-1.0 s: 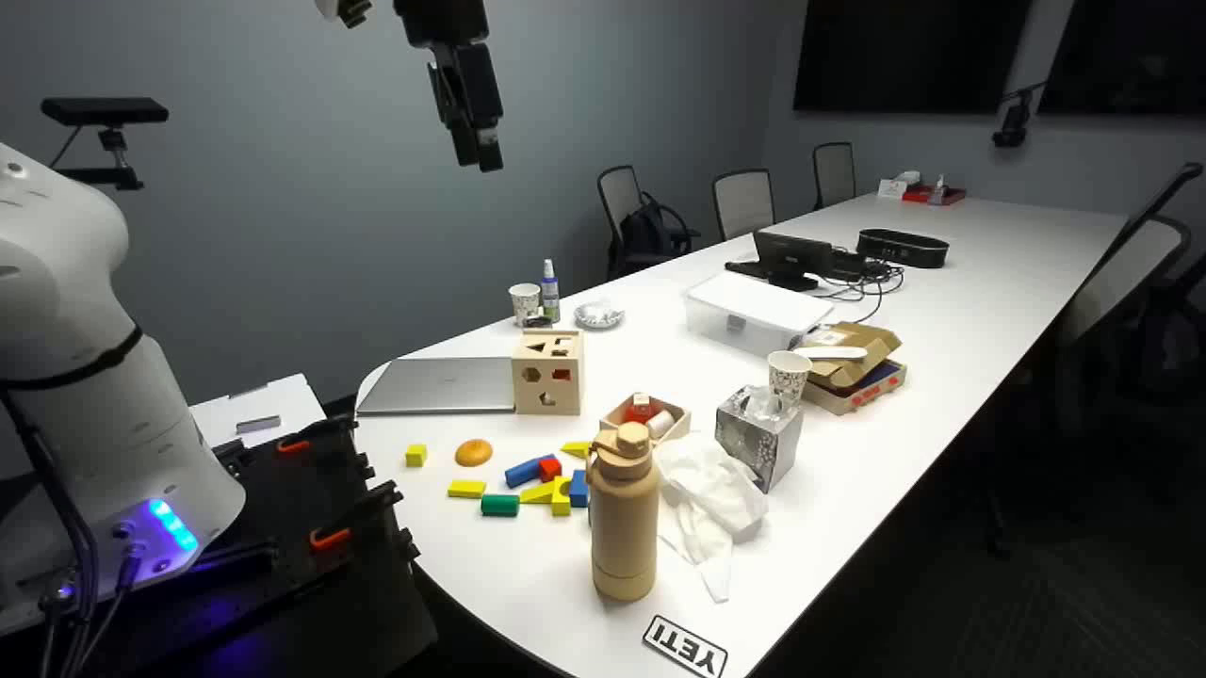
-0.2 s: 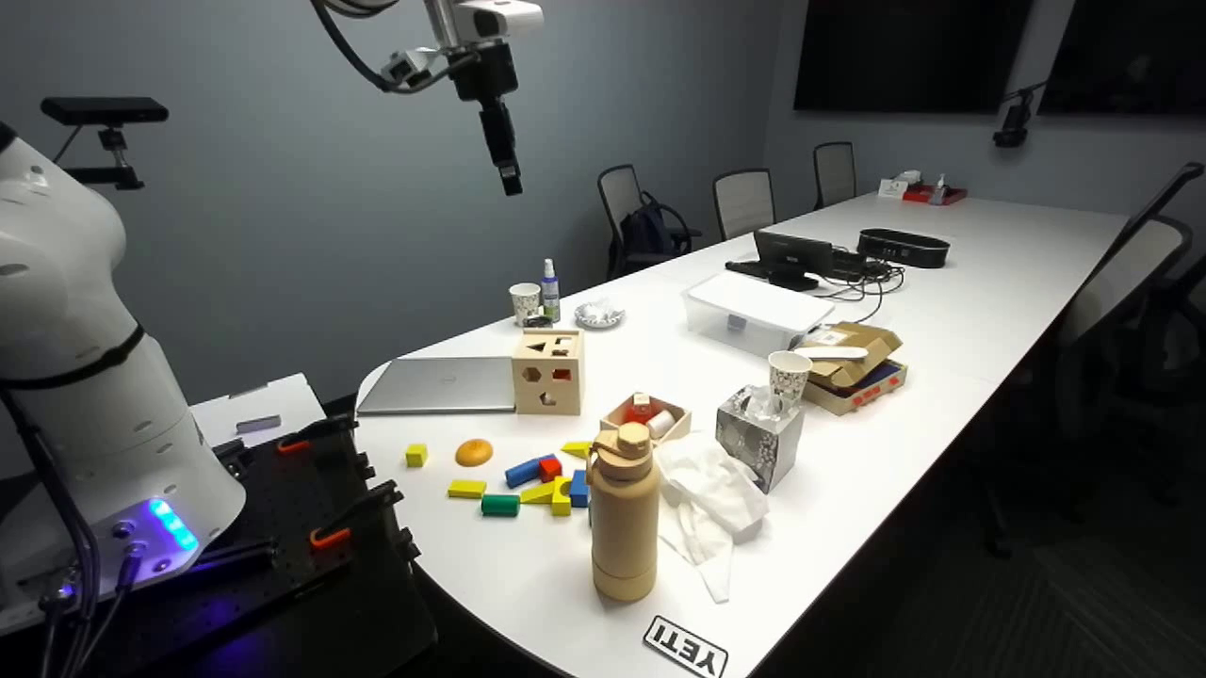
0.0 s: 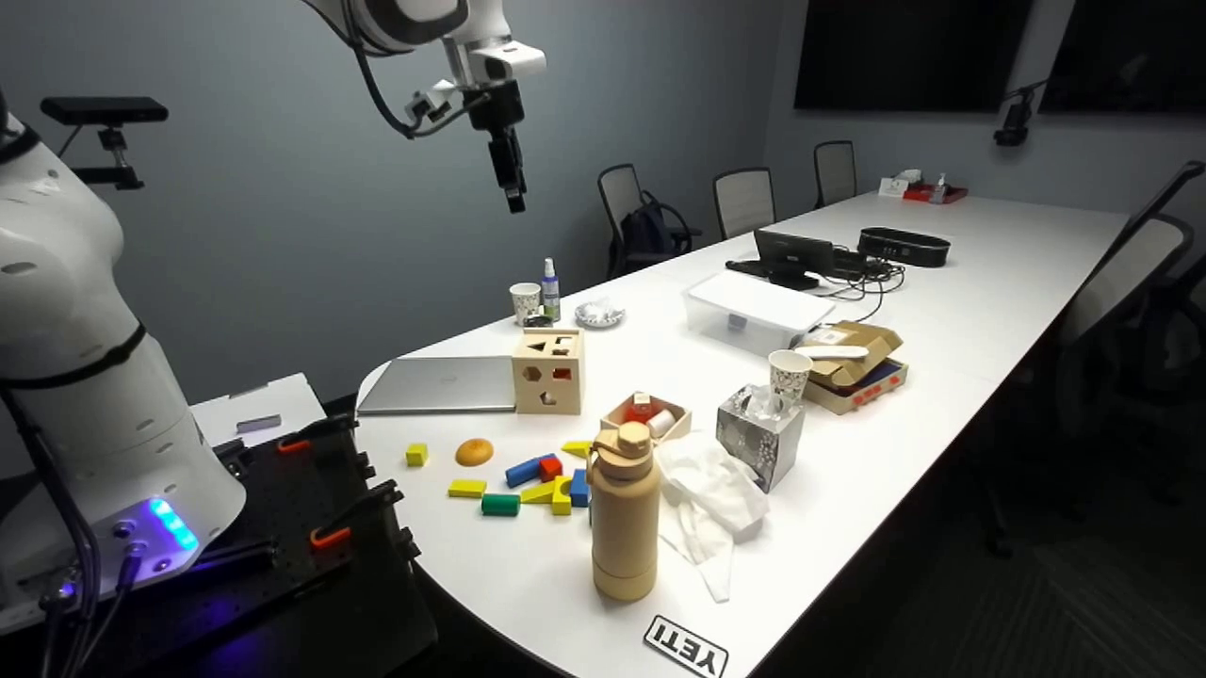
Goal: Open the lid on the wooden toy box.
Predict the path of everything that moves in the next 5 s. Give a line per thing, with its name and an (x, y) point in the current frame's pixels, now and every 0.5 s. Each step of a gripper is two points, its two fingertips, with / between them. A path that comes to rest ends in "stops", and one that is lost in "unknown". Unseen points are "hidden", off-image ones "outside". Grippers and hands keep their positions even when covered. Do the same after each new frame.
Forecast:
gripper: (520, 211)/(521, 193) (538, 263)/(540, 246) (549, 301)/(551, 283) (537, 327)/(544, 308) (544, 344)/(550, 324) (554, 350)/(560, 330) (562, 352)/(566, 332) (568, 355)/(571, 336) (564, 353)/(567, 334) stops

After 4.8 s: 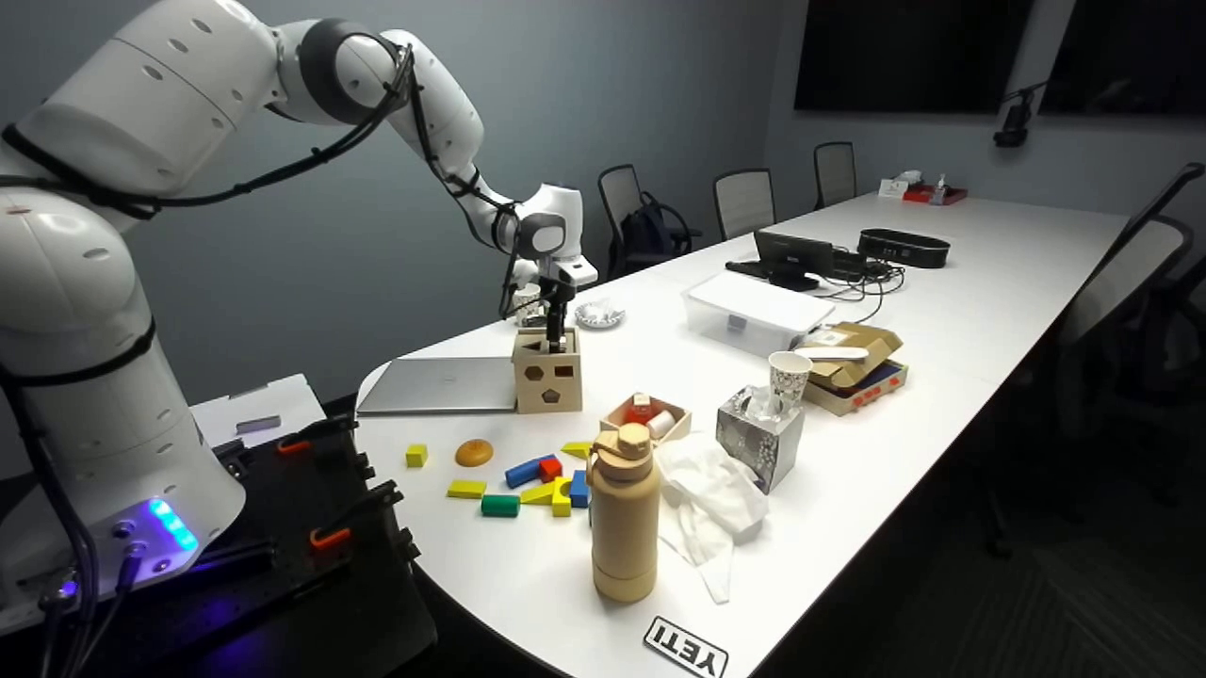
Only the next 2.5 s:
wooden lid with shape cutouts: (546, 341) (539, 342) (527, 343) (512, 343) stops
gripper: (555, 352)/(559, 334) (552, 353)/(558, 333) (534, 351)/(541, 331) (517, 350)/(526, 332) (519, 349)/(528, 331) (527, 337)/(538, 319)

